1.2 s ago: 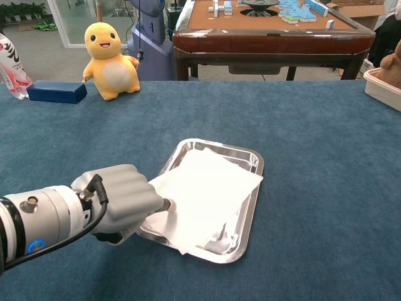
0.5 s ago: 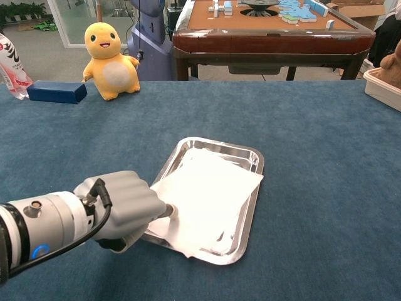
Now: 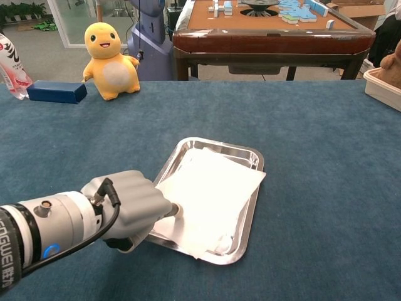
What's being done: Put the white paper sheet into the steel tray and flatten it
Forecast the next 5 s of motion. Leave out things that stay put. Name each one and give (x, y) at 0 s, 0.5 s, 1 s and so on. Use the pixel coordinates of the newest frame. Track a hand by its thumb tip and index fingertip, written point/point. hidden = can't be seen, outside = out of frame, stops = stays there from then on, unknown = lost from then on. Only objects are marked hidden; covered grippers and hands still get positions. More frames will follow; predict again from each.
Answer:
grey five-fingered robot hand: (151, 228)/(180, 211) (154, 225)/(181, 208) (152, 223)/(179, 205) (158, 232)/(185, 214) (162, 234)/(189, 215) (164, 230)/(190, 211) (164, 232)/(190, 213) (166, 232)/(192, 212) (165, 229)/(191, 210) (161, 226)/(190, 206) (129, 190)/(165, 173)

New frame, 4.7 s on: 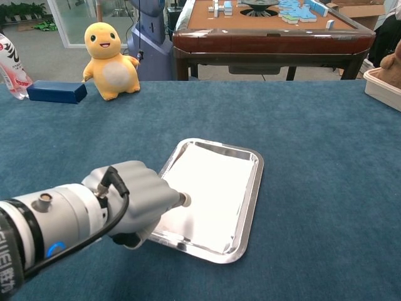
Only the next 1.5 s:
grey five-fingered robot hand: (158, 221)/(188, 201) (110, 170)/(150, 154) (47, 125)/(90, 95) outside

